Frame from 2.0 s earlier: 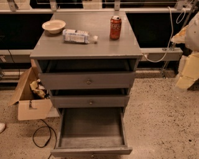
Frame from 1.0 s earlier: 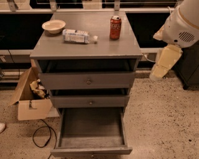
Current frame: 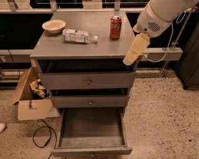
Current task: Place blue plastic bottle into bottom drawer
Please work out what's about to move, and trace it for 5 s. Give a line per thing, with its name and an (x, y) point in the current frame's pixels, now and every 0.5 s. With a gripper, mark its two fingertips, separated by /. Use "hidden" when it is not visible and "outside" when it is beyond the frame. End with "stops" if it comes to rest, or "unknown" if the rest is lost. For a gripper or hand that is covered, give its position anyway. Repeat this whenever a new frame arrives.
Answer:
clear plastic bottle with blue label: (79, 37) (79, 37) (79, 37) (79, 37) (79, 37) (79, 37) (79, 37) (79, 37) (79, 37) (76, 38) (73, 38)
robot gripper with yellow fingers: (126, 63)/(133, 29) (121, 60)/(129, 28) (110, 52)/(118, 25) (98, 45)/(106, 22) (86, 42)/(95, 21) (84, 41)/(92, 21) (81, 39)/(88, 21) (76, 40)/(83, 23) (71, 42)/(78, 26) (71, 41)/(74, 30) (69, 40)/(71, 31)

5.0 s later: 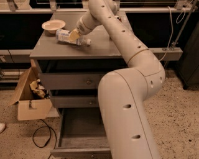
clear plastic bottle with blue label: (73, 38) (71, 35) (70, 32) (75, 44) (79, 56) (80, 64) (81, 73) (83, 87) (86, 98) (88, 100) (92, 106)
robot gripper with yellow fingers: (69, 40)/(71, 31) (68, 37)/(70, 29) (68, 35)/(70, 26) (72, 47)/(74, 38) (76, 59)/(77, 50) (77, 68)/(79, 59) (78, 76)/(80, 67) (81, 90)/(83, 82) (85, 101)/(87, 92) (87, 103)/(88, 95) (91, 110)/(93, 101)

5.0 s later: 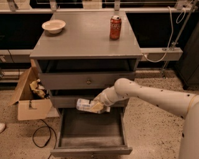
clear plastic bottle with blue label: (92, 106) (99, 112) (102, 116) (103, 119) (102, 121) (101, 126) (100, 128) (99, 129) stops
robot gripper with yellow fingers: (91, 110)/(93, 101) (98, 116)/(99, 107) (102, 120)/(102, 111) (103, 122)/(103, 113) (102, 125)/(102, 116) (100, 129)/(101, 121) (99, 131)/(100, 124) (98, 133)/(100, 124) (98, 133)/(101, 124) (100, 134)/(103, 122) (106, 136)/(108, 116)

